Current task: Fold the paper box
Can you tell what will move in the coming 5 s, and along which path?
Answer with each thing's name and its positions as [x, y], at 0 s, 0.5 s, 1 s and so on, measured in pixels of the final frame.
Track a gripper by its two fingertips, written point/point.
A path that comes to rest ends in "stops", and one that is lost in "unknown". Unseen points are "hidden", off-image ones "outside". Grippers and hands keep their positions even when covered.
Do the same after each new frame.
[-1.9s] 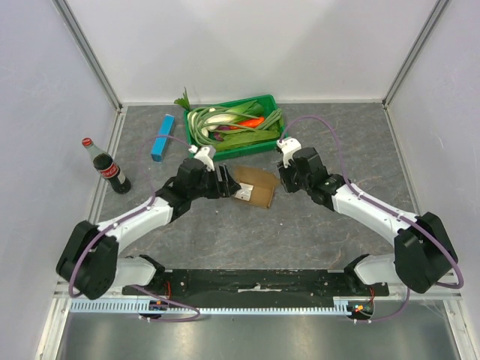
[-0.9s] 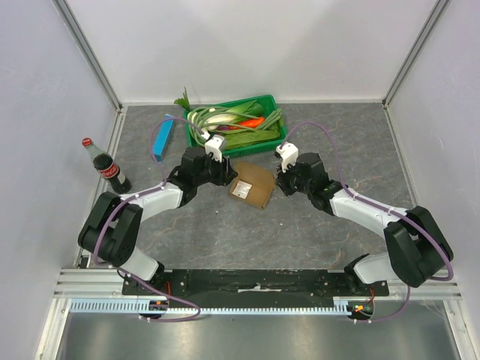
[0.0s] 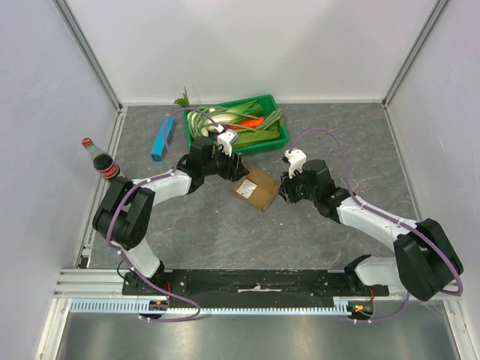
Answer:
brown cardboard box: [257, 187] [257, 187] [257, 188] [257, 188] [258, 186] [260, 185] [259, 185] [258, 186] [263, 193] [267, 199] [269, 205]
robot's left gripper: [239, 166]/[248, 172] [244, 166]/[249, 171] [243, 170]/[247, 173] [240, 167]/[244, 170] [244, 171]/[244, 171] [243, 171]/[243, 171] [243, 170]/[243, 170] [242, 172]/[242, 172] [245, 180]/[245, 180] [249, 188]/[249, 188] [251, 194]/[251, 194]
robot's right gripper: [278, 191]/[283, 188] [279, 195]/[283, 193] [278, 194]/[282, 191] [277, 189]/[281, 187] [278, 188]/[279, 187] [280, 182]/[282, 181] [281, 181]/[281, 181] [279, 183]/[279, 183] [283, 184]/[283, 184] [287, 193]/[287, 193] [289, 199]/[289, 199]

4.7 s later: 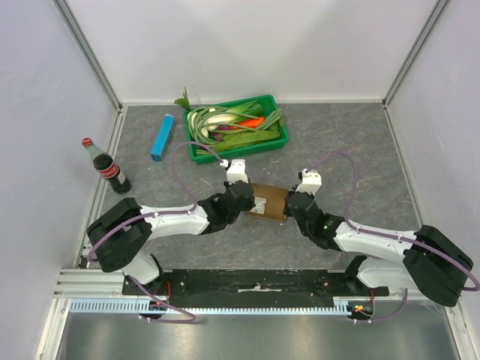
brown cardboard box: [268, 202] [270, 208] [266, 213] [264, 214] [263, 213] [263, 213] [263, 210] stops
robot's left gripper: [250, 190]/[250, 190] [251, 199]/[251, 199] [246, 203]/[246, 203] [240, 206]/[240, 206] [238, 208]/[238, 208] [238, 208]/[238, 208] [239, 208]/[239, 208] [240, 209]/[240, 209] [239, 210]/[239, 210] [229, 220]/[244, 220] [245, 236]/[252, 239]
robot's right gripper: [287, 196]/[287, 196] [288, 203]/[288, 203] [283, 211]/[291, 211] [280, 221]/[298, 225] [285, 198]/[300, 210] [268, 190]/[284, 193] [277, 203]/[288, 214] [265, 210]/[269, 219] [265, 207]/[266, 210] [266, 210]/[266, 210] [272, 217]/[272, 217]

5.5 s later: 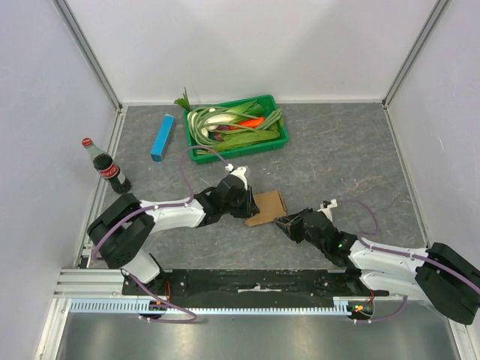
robot's left gripper: [255, 210]/[258, 211] [256, 209]/[259, 209] [256, 208]/[259, 209] [254, 209]/[259, 210] [254, 208]/[262, 209] [238, 193]/[245, 193] [241, 204]/[245, 204] [247, 204]/[249, 204] [246, 204]/[252, 204] [235, 203]/[250, 204] [232, 207]/[244, 206]
robot's right gripper: [276, 219]/[277, 221] [276, 219]/[293, 220] [278, 201]/[296, 199] [277, 203]/[286, 202] [279, 206]/[285, 206] [280, 205]/[286, 205] [279, 207]/[284, 207] [280, 205]/[281, 204] [276, 202]/[282, 201] [273, 204]/[281, 203] [275, 206]/[278, 205]

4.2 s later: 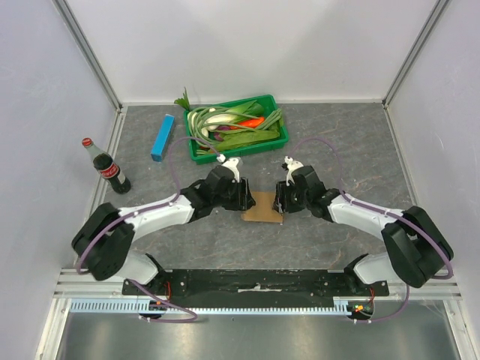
brown cardboard box: [263, 207] [260, 209] [260, 209] [262, 207] [263, 205] [255, 209] [249, 217] [247, 220] [246, 221] hidden hidden
robot's left gripper: [243, 202]/[254, 203] [228, 206]/[243, 206] [233, 211]/[246, 209] [242, 210]/[252, 206] [249, 210]/[255, 206] [246, 210]/[250, 207] [240, 225]/[243, 219] [238, 227]/[241, 220] [237, 227]/[239, 220] [236, 226]/[238, 219] [214, 207]/[218, 200]
robot's right gripper: [273, 207]/[283, 205] [274, 205]/[279, 204] [277, 205]/[279, 205] [282, 205]/[283, 205] [283, 205]/[284, 205] [261, 209]/[277, 199] [245, 238]/[256, 216] [251, 226]/[259, 210] [249, 230]/[258, 212] [253, 223]/[259, 214] [255, 223]/[259, 217]

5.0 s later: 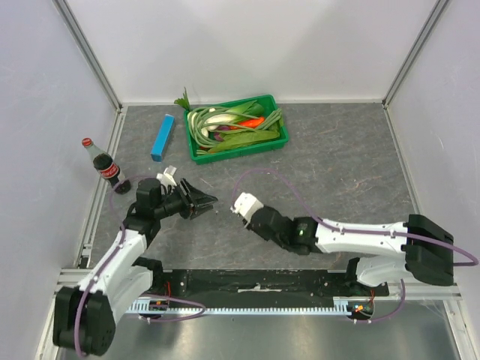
robot's left gripper: [212, 205]/[216, 199] [228, 203]/[237, 205] [237, 203]/[242, 207] [240, 205]/[243, 208] [240, 206]/[243, 208] [241, 206]/[241, 206] [242, 205]/[242, 205] [244, 207]/[244, 207] [234, 206]/[240, 207] [242, 207]/[247, 209] [245, 204]/[245, 204]
robot's right gripper: [256, 222]/[261, 216] [260, 227]/[263, 222] [262, 230]/[265, 224] [262, 230]/[265, 225] [262, 230]/[265, 225] [262, 229]/[265, 224] stops

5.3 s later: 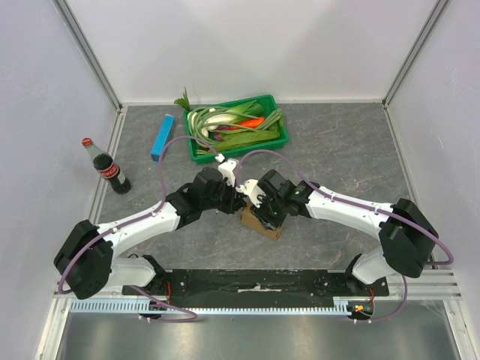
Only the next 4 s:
brown cardboard box: [262, 222] [263, 223] [260, 218] [258, 213] [256, 208] stops
robot's left gripper: [245, 203]/[245, 203] [246, 205]/[246, 205] [242, 208]/[242, 208] [239, 208]/[239, 208] [227, 202]/[243, 209] [235, 197]/[240, 199] [238, 196]/[238, 196] [235, 195]/[235, 195] [233, 196]/[233, 196]
robot's right gripper: [264, 227]/[267, 221] [265, 228]/[268, 222] [263, 228]/[265, 222] [262, 215]/[265, 209] [260, 213]/[263, 207] [259, 216]/[261, 210] [258, 216]/[261, 210] [257, 214]/[260, 208] [254, 217]/[265, 201]

